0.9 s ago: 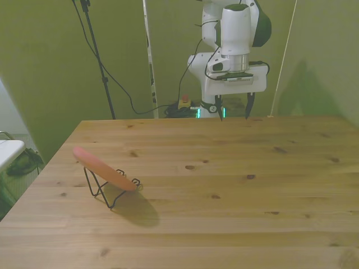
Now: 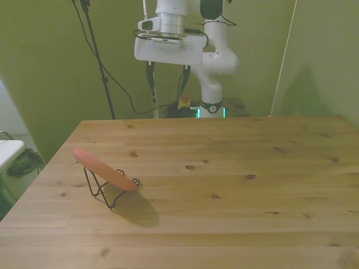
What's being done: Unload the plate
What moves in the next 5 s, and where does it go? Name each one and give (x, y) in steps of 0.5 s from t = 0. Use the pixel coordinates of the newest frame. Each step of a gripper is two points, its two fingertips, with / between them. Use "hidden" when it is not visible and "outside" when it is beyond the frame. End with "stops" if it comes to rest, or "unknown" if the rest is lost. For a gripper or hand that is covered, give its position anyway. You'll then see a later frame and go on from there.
orange plate: (105, 169) (105, 169) (105, 169) (105, 169) (105, 169) (105, 169) (108, 169) (106, 168) (139, 153) (195, 162) (204, 172)
gripper: (154, 92)/(178, 94) (119, 100)/(146, 104) (71, 116)/(103, 121) (52, 139)/(88, 142) (55, 151)/(93, 152) (52, 155)/(86, 155) (76, 158)/(92, 158) (79, 154)/(81, 154) (101, 135)/(101, 135) (172, 155)/(172, 155) (176, 183)/(176, 183)

